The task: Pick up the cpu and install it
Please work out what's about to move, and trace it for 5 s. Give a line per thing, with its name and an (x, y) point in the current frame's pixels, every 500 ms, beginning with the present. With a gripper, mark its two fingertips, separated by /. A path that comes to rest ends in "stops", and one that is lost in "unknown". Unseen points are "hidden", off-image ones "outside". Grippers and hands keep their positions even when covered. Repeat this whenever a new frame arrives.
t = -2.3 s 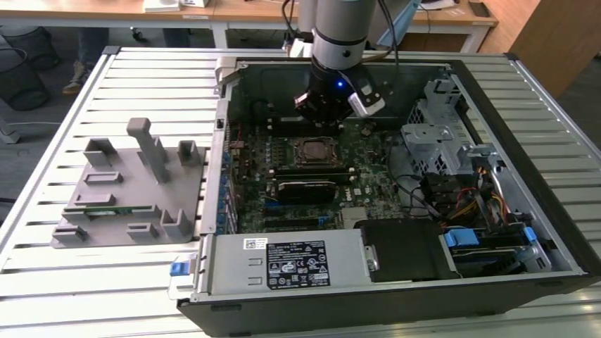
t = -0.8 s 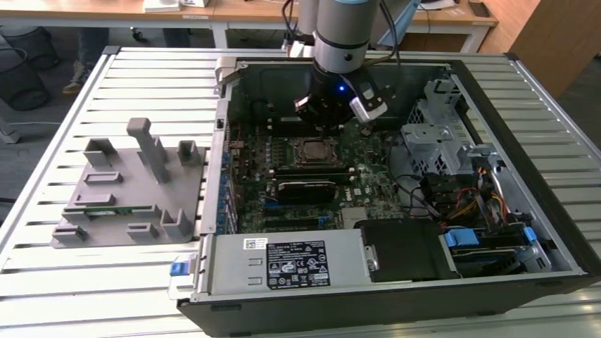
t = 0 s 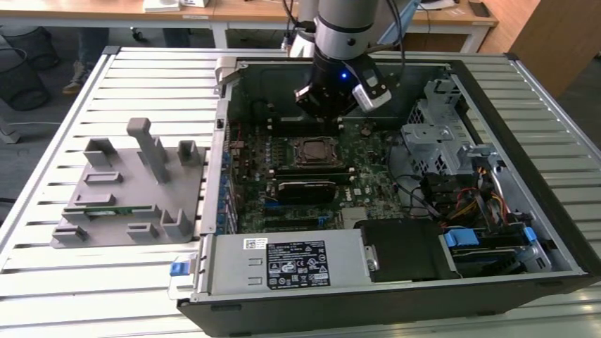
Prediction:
gripper: (324, 131)/(324, 131) (325, 135)/(324, 135) (326, 140)/(325, 140) (326, 145)/(326, 145) (325, 145)/(325, 145) (326, 149)/(325, 149) (326, 151)/(326, 151) (325, 153)/(325, 153) (323, 154)/(322, 154) (322, 157)/(322, 157) (318, 158)/(317, 158)

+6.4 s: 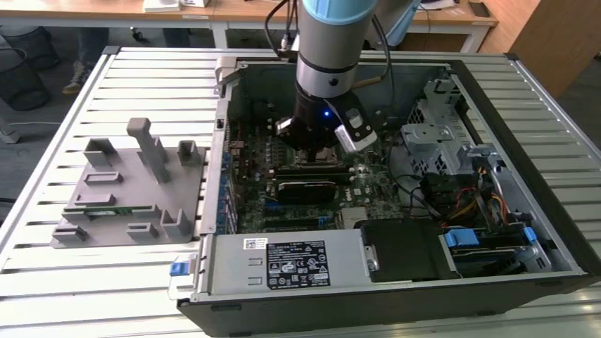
gripper: (309, 161)/(309, 162) (309, 163)/(309, 163) (309, 164)/(309, 164) (308, 164)/(307, 165) (307, 167)/(306, 167) (306, 166)/(306, 166) (306, 168)/(305, 168) (303, 168)/(303, 168) (301, 168)/(301, 168) stops

